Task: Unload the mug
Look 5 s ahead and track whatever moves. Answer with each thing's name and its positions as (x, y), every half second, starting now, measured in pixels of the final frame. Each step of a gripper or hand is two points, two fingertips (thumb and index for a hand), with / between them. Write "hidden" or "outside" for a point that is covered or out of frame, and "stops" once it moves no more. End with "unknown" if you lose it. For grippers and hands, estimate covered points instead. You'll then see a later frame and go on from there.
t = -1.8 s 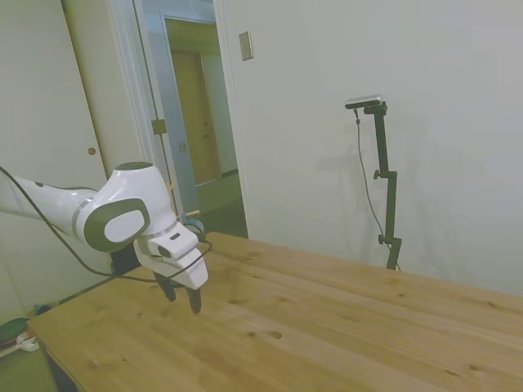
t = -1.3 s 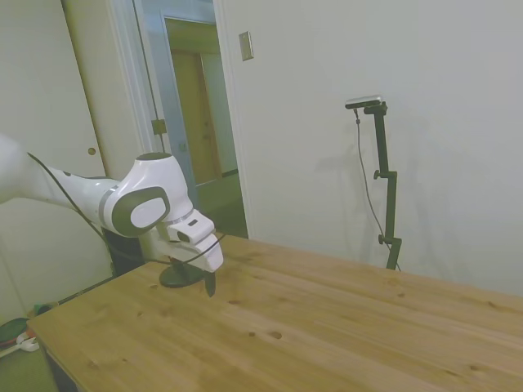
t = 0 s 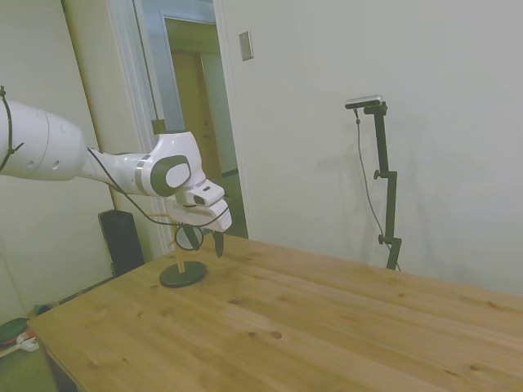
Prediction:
gripper: (220, 255)/(199, 249) (220, 254)/(199, 248) (220, 250)/(197, 246) (222, 245)/(196, 245) (225, 234)/(200, 239) (226, 227)/(201, 235) (216, 224)/(191, 230) (218, 227)/(194, 233) (210, 227)/(186, 232) stops

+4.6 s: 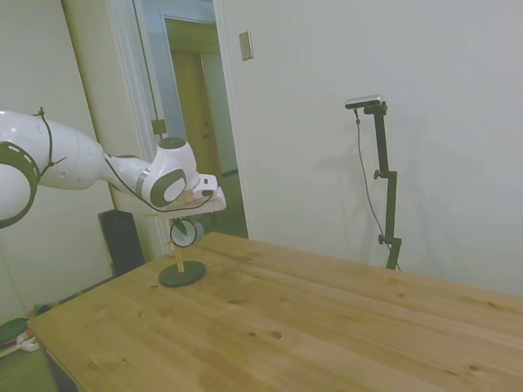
blue enamel mug: (187, 232) (189, 232) (190, 230) (188, 226) (187, 223) (191, 220) (199, 220) (212, 218) (208, 234) (201, 247) (205, 257)
gripper: (212, 228)/(187, 233) (209, 229)/(191, 232) (204, 229)/(196, 231) (200, 229)/(200, 229) (200, 221)/(200, 221) (204, 216)/(204, 216) (213, 219)/(213, 219) (225, 217)/(225, 217) (221, 233)/(221, 233) (215, 247)/(215, 247) (218, 260)/(218, 260)

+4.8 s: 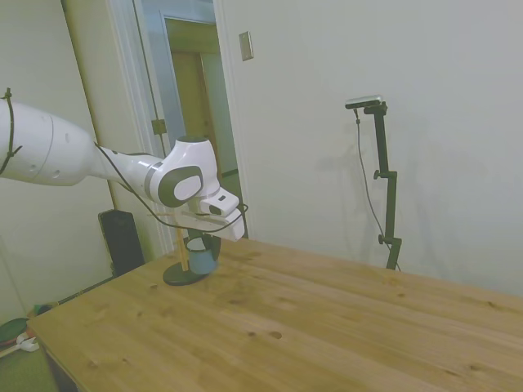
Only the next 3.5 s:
blue enamel mug: (202, 256) (211, 259) (214, 261) (214, 266) (215, 272) (215, 278) stops
hand on the left: outside outside outside outside outside outside (11, 259)/(10, 274) (57, 251)/(54, 263)
gripper: (216, 256)/(216, 256) (224, 261)/(224, 261) (226, 263)/(226, 263) (228, 263)/(228, 263) (228, 263)/(228, 263) (229, 252)/(208, 245) (215, 260)/(191, 254) (197, 273)/(169, 270)

